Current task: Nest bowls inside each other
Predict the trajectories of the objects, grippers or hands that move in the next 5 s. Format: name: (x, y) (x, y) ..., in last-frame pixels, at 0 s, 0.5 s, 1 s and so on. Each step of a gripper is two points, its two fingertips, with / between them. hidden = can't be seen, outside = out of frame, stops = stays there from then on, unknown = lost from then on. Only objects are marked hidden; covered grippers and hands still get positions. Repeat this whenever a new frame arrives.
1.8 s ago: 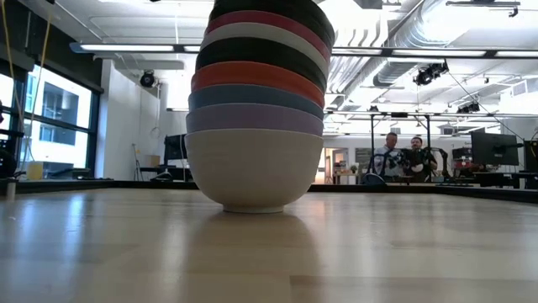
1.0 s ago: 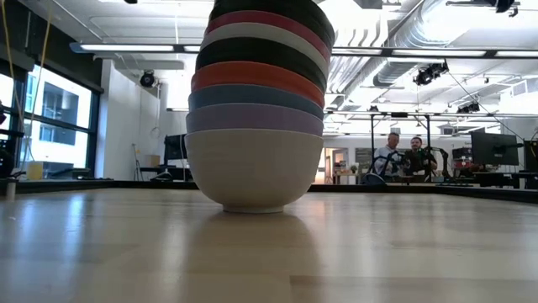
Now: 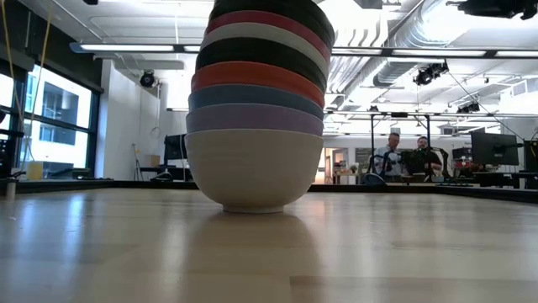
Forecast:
robot's left gripper: outside outside outside outside (155, 8)/outside (154, 6)/outside (152, 1)/outside (152, 1)/outside (153, 9)/outside (153, 27)/(140, 12) (155, 41)/(145, 28)
robot's right gripper: (457, 5)/(463, 8) outside outside outside (450, 9)/(441, 15) (441, 33)/(434, 36) (435, 40)/(428, 43) (425, 67)/(419, 69) (438, 50)/(430, 54) (438, 53)/(430, 56) (435, 56)/(428, 59)

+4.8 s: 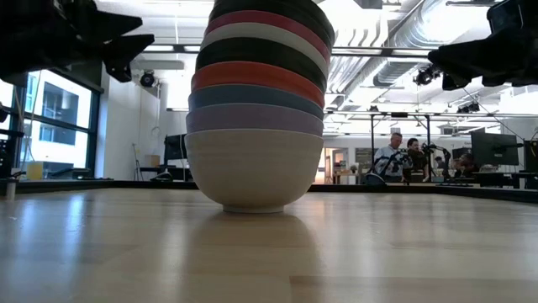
robot's left gripper: (155, 38)/(144, 23) (155, 41)/(145, 29) (156, 60)/(146, 50) (150, 59)/(136, 50) (129, 15)/(107, 1) (128, 5)/outside (135, 41)/(121, 31) (138, 63)/(125, 57) stops
robot's right gripper: (437, 54)/(429, 57) (435, 65)/(427, 68) (435, 66)/(427, 69) (435, 68)/(427, 71) (435, 68)/(427, 72) (436, 68)/(427, 72) (436, 68)/(427, 72) (435, 68)/(427, 72) (435, 69)/(427, 73) (452, 58)/(441, 61) (442, 63)/(433, 68)

